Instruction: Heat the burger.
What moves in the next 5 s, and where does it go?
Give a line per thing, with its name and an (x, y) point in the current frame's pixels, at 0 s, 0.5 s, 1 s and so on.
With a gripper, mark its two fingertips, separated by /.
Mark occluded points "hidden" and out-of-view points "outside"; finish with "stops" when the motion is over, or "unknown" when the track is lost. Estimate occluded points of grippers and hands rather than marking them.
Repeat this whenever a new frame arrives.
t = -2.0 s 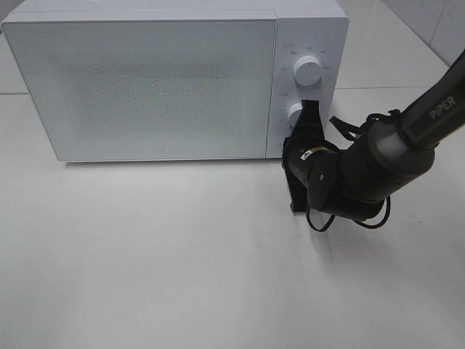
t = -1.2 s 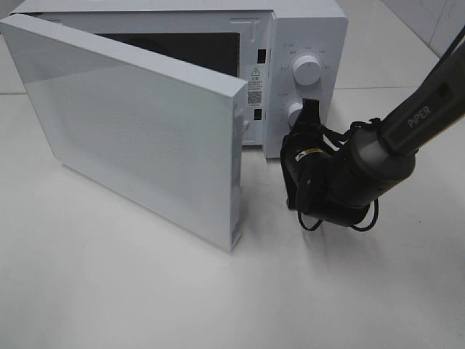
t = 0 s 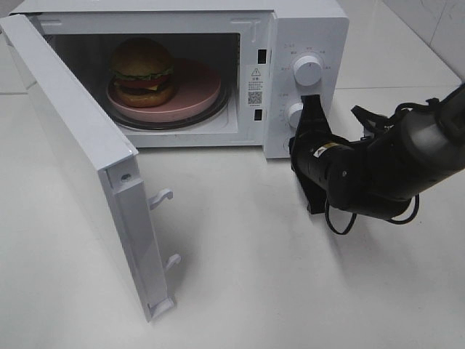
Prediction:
right gripper: (293, 142)/(293, 148) (288, 161)/(290, 167) (289, 181)/(292, 186) (304, 201)/(306, 209) (319, 207)/(321, 214) (335, 212)/(336, 220) (351, 217)/(352, 225) (353, 209)/(355, 215) (347, 199)/(349, 204) (320, 173)/(323, 179) (276, 149)/(278, 156)

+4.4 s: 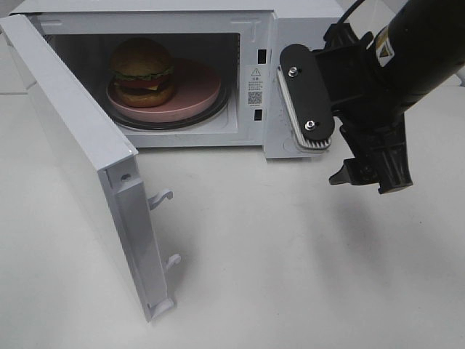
pink plate: (164, 90) (164, 90) (164, 90) (164, 90) (164, 90) (164, 90) (164, 90) (165, 91) (171, 95) (175, 99) (172, 102)
burger: (142, 73) (142, 73) (142, 73) (142, 73) (142, 73) (142, 73) (142, 73) (144, 73) (150, 78) (155, 81) (151, 84)
right gripper: (330, 179)/(332, 184) (283, 152)/(285, 157) (251, 138)/(250, 150) (219, 124)/(216, 143) (205, 108)/(198, 137) (197, 92)/(185, 129) (199, 92)/(190, 117) (206, 99)/(203, 108) (209, 104)/(207, 112) (212, 109)/(209, 117) (209, 115)/(207, 122)

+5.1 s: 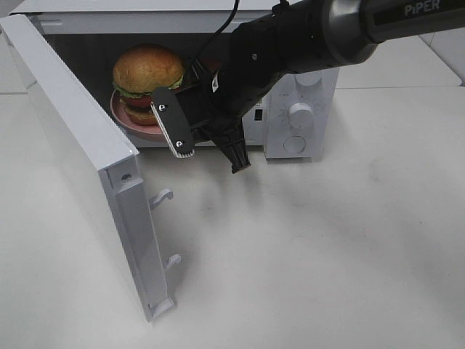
pink plate: (171, 103) (168, 103) (182, 118) (220, 135) (256, 152) (303, 166) (403, 169) (464, 160) (464, 145) hidden hidden
burger: (150, 85) (145, 87) (159, 106) (197, 116) (230, 129) (277, 137) (377, 132) (442, 124) (464, 115) hidden hidden
right gripper: (209, 116)/(206, 124) (204, 121)/(202, 128) (215, 141)/(213, 148) (253, 166)/(251, 174) (286, 194)/(293, 210) (334, 220)/(340, 235) (421, 221)/(426, 239) (464, 214)/(464, 231) outside outside outside

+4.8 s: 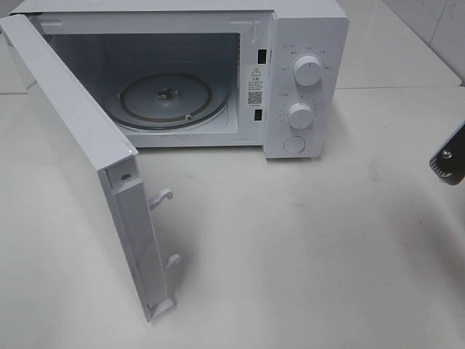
right gripper: outside (464, 225)/(464, 240) (464, 247)/(464, 262) (459, 253)/(455, 269) (453, 258)/(446, 276) (455, 252)/(433, 274) (461, 252)/(436, 281) outside outside outside outside

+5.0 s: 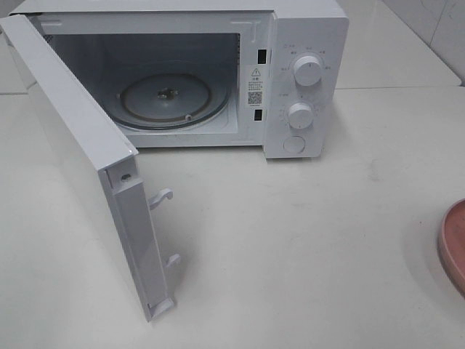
white microwave door: (84, 151) (84, 151) (84, 151) (84, 151) (84, 151) (84, 151) (84, 151) (84, 151) (84, 151) (92, 148) (102, 143)

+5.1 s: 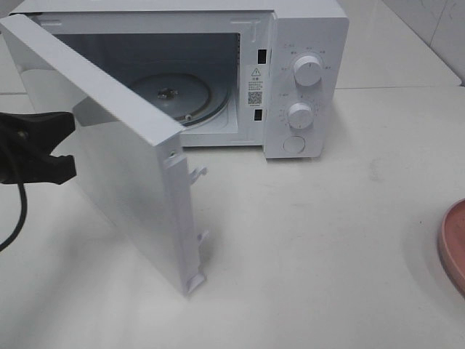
white microwave door: (104, 142) (123, 122) (143, 101) (147, 92) stops
left gripper: (72, 116)/(74, 125) (116, 97)/(120, 103) (160, 78)/(167, 80) (194, 73)/(201, 75) (202, 61)/(209, 63) (241, 114)/(248, 119) (239, 194)/(246, 198) (144, 233)/(154, 223) outside outside outside

